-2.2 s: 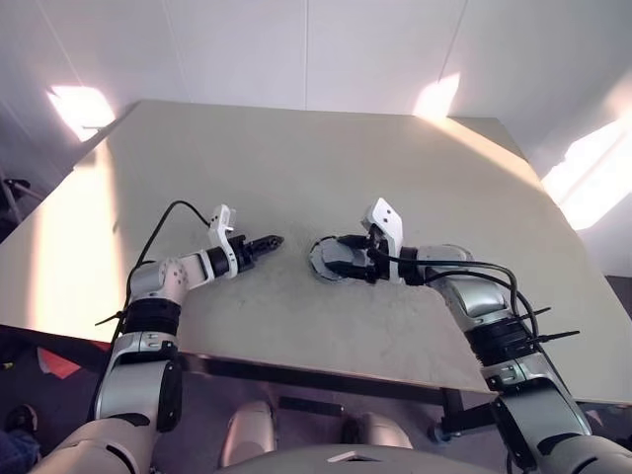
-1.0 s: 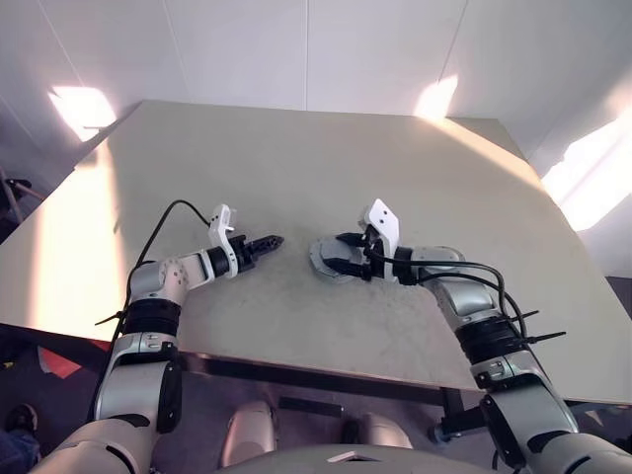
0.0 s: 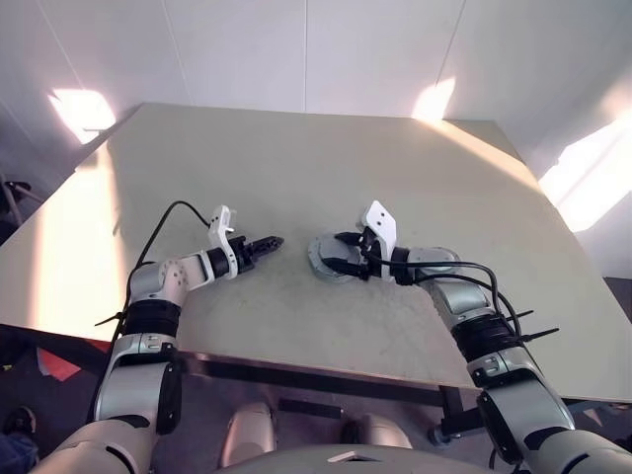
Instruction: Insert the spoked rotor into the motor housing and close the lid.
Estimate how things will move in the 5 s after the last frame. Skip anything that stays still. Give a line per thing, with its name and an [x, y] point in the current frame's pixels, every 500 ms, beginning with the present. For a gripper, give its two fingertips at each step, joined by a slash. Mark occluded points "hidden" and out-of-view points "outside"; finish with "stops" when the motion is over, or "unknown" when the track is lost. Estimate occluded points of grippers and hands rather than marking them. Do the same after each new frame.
left gripper: [283, 239]/[279, 244] [284, 241]/[280, 245] [284, 242]/[280, 247] [284, 244]/[280, 248] [286, 245]/[282, 249] [287, 246]/[283, 250] [298, 243]/[294, 248] [309, 243]/[305, 248] [319, 242]/[315, 248] [328, 242]/[324, 248] [332, 243]/[327, 249]
right gripper: [321, 260]/[334, 236] [322, 259]/[334, 236] [322, 259]/[335, 235] [323, 260]/[336, 236] [325, 262]/[336, 237] [325, 262]/[336, 238] [325, 261]/[337, 237] [331, 247]/[347, 226] [337, 233]/[357, 215] [346, 223]/[368, 214] [365, 244]/[383, 260]

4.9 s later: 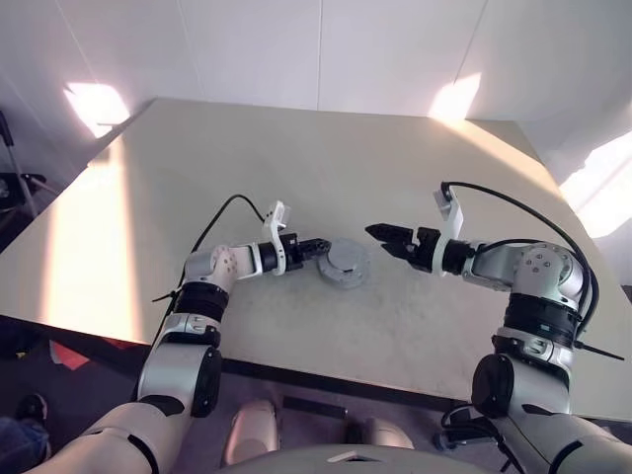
grey round lid: [344, 260] [340, 257] [335, 255] [334, 242] [332, 193] [296, 189] [299, 178] [288, 153] [284, 158] [281, 163] [286, 168]
grey motor housing: [344, 266] [340, 263] [335, 260] [333, 248] [330, 199] [295, 195] [298, 184] [288, 160] [284, 165] [281, 170] [286, 174]
left gripper: [331, 244]/[326, 250] [327, 242]/[322, 247] [321, 240]/[316, 245] [314, 234]/[309, 239] [293, 210]/[290, 218] [264, 170]/[268, 192] [269, 163]/[275, 186] [275, 162]/[281, 186] [276, 160]/[284, 188] [278, 159]/[285, 189] [278, 158]/[281, 184]
right gripper: [364, 228]/[380, 245] [349, 243]/[367, 264] [330, 244]/[349, 268] [326, 240]/[343, 256] [326, 187]/[339, 206] [290, 182]/[305, 201] [292, 171]/[308, 192] [284, 144]/[300, 172] [279, 149]/[297, 177] [276, 154]/[295, 181] [279, 159]/[297, 185]

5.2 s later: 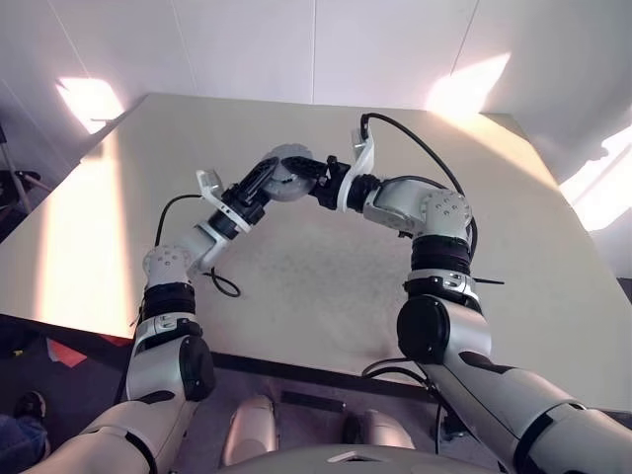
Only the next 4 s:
grey round lid: [287, 170] [262, 183] [230, 198] [205, 210] [208, 210] stops
grey motor housing: [287, 176] [262, 189] [230, 203] [205, 215] [208, 215] stops
left gripper: [278, 158]/[279, 183] [245, 169]/[244, 189] [204, 182]/[199, 195] [144, 191]/[137, 199] [209, 200]/[195, 199] [273, 210]/[252, 199] [314, 215]/[288, 199] stops
right gripper: [280, 161]/[298, 187] [287, 160]/[305, 183] [295, 156]/[313, 178] [300, 158]/[319, 178] [325, 183]/[346, 186] [349, 209]/[372, 194] [362, 223]/[388, 198] stops

